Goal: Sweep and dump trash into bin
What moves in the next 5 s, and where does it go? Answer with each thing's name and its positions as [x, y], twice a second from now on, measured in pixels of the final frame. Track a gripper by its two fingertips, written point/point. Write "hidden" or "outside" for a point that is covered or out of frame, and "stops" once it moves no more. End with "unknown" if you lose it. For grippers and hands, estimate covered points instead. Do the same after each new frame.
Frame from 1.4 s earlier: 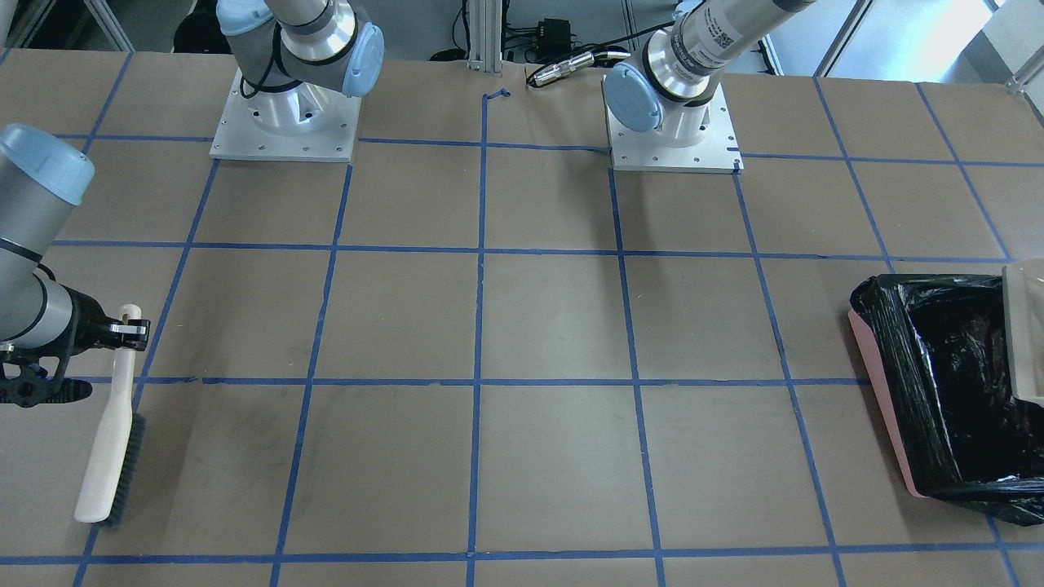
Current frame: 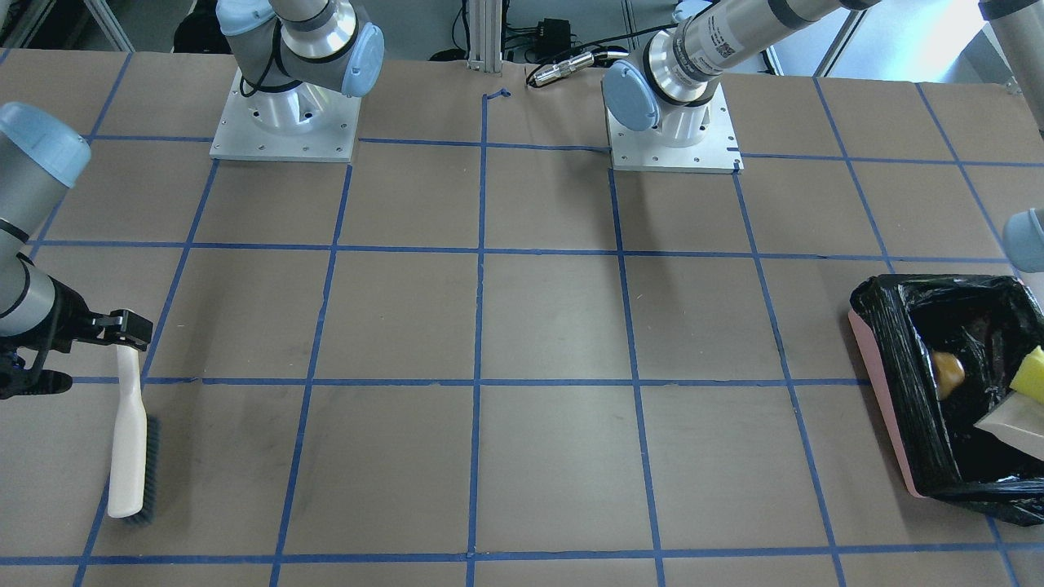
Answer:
beige plastic dustpan: [1031, 424] [1031, 420] [1031, 417] [965, 430] [879, 450] [786, 475] [693, 499] [678, 497] [669, 494] [665, 488] [662, 483]
curved orange pastry piece: [948, 372] [956, 361] [964, 351] stops
yellow sponge piece: [1031, 373] [999, 387] [967, 400] hidden hidden hidden [961, 403] stops
robot's left gripper: outside outside outside outside [1003, 477]/[1011, 505] [862, 489]/[868, 515] [793, 498]/[798, 523] [770, 484]/[774, 508] [762, 482]/[768, 506] [762, 472]/[766, 496] [766, 472]/[771, 500]
robot's right gripper: [142, 346]/[76, 346] [99, 292]/[13, 291] [134, 235]/[41, 235] [273, 221]/[184, 215] [301, 217]/[215, 212] stops

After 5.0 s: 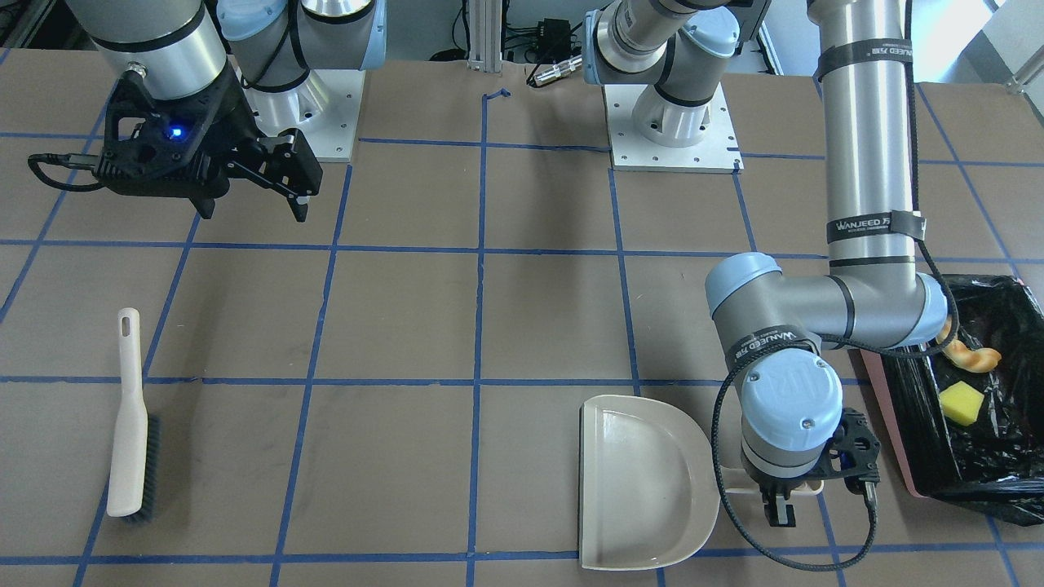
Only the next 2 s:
robot's left gripper: [766, 472]/[770, 500] [772, 465]/[777, 502] [808, 418]/[789, 458] [764, 363]/[701, 391] [777, 280]/[703, 291]

